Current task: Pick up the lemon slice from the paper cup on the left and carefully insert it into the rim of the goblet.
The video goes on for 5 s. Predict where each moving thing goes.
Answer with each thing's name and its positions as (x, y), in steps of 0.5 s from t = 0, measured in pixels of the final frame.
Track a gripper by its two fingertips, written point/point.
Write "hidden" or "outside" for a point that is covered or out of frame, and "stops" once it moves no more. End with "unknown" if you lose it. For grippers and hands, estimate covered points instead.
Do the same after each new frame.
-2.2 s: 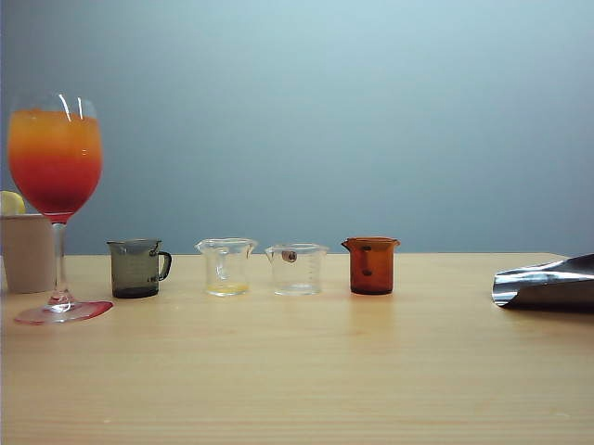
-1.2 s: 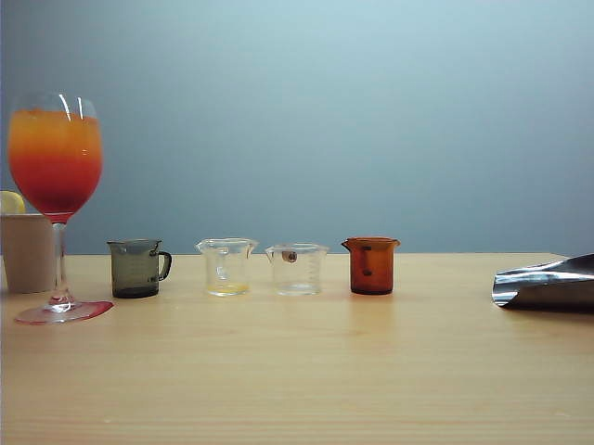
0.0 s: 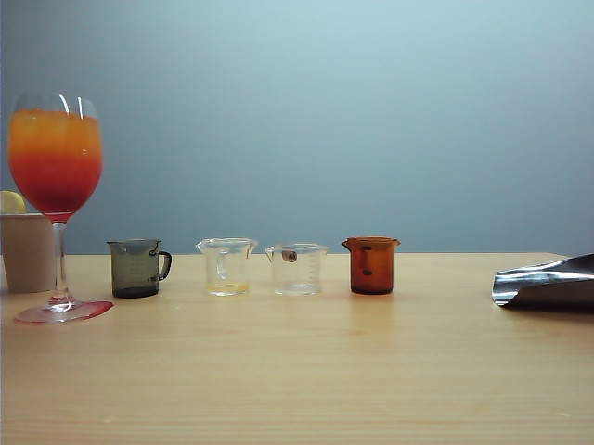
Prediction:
robot's left gripper: outside outside outside outside/(9, 180) outside/(11, 197) (2, 203)/(9, 200) (3, 203)/(9, 200) (3, 202)/(9, 198) (3, 204)/(15, 199) outside outside

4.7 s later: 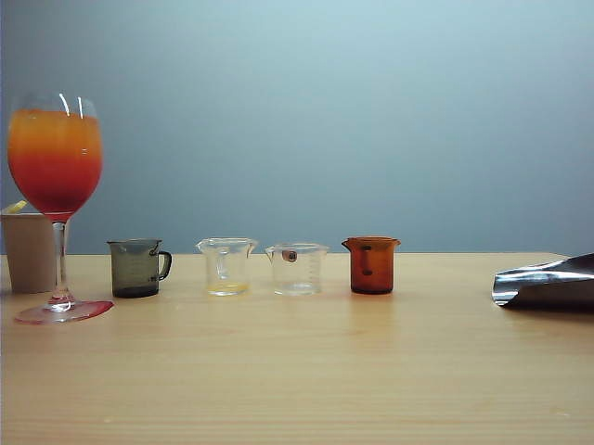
robot's left gripper: outside outside outside/(0, 197) (5, 229)/(8, 195) (9, 225)/(11, 195) (10, 217)/(11, 198) (11, 200)/(11, 195) (11, 203)/(11, 187) (11, 206)/(11, 190) (11, 200)/(11, 197) (11, 199)/(11, 198)

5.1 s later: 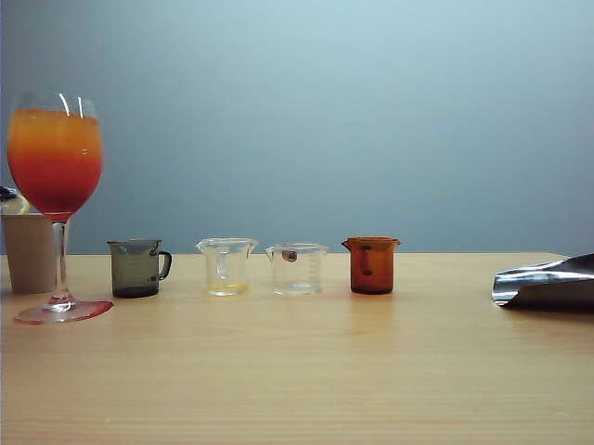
lemon slice: (11, 210) (15, 153) (29, 81) (50, 38) (47, 39) (36, 51) (26, 58) (30, 75) (31, 80) (30, 84) (28, 93)
robot's left gripper: (11, 197)/(11, 196) (15, 143)/(15, 142) (44, 78)/(44, 77) (67, 17)/(67, 16) (60, 26)/(60, 25) (52, 31)/(52, 30) (39, 38)/(39, 37) (44, 57)/(44, 56) (44, 62)/(44, 61) (44, 66)/(44, 65) (43, 78)/(43, 77)

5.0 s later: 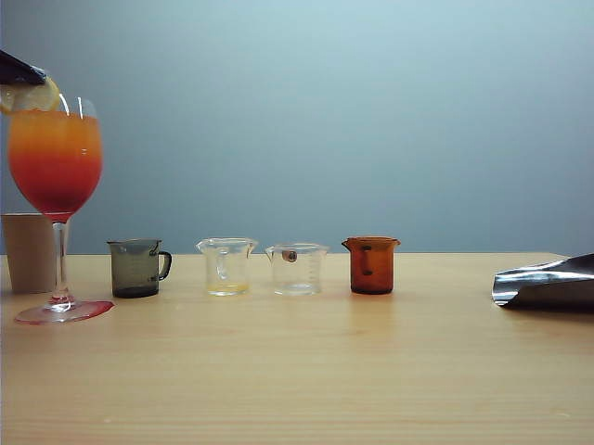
robot's left gripper: (43, 78)/(43, 77) (43, 73)/(43, 72) (43, 83)/(42, 82) (44, 88)/(41, 80) (46, 85)/(39, 69) (48, 72)/(41, 55) (42, 23)/(42, 22) outside outside outside outside

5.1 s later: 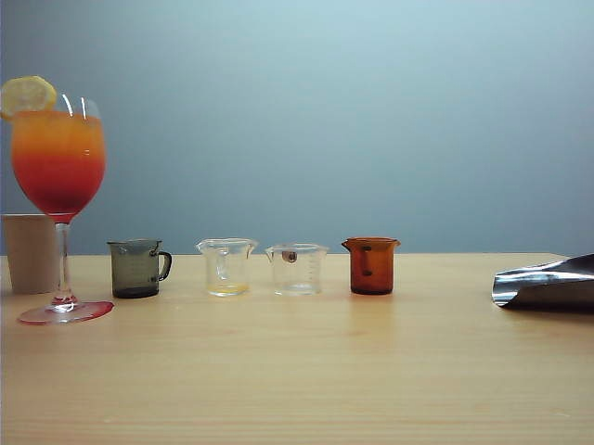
robot's right gripper: outside outside outside outside outside outside outside outside (580, 33)/(581, 33) outside outside

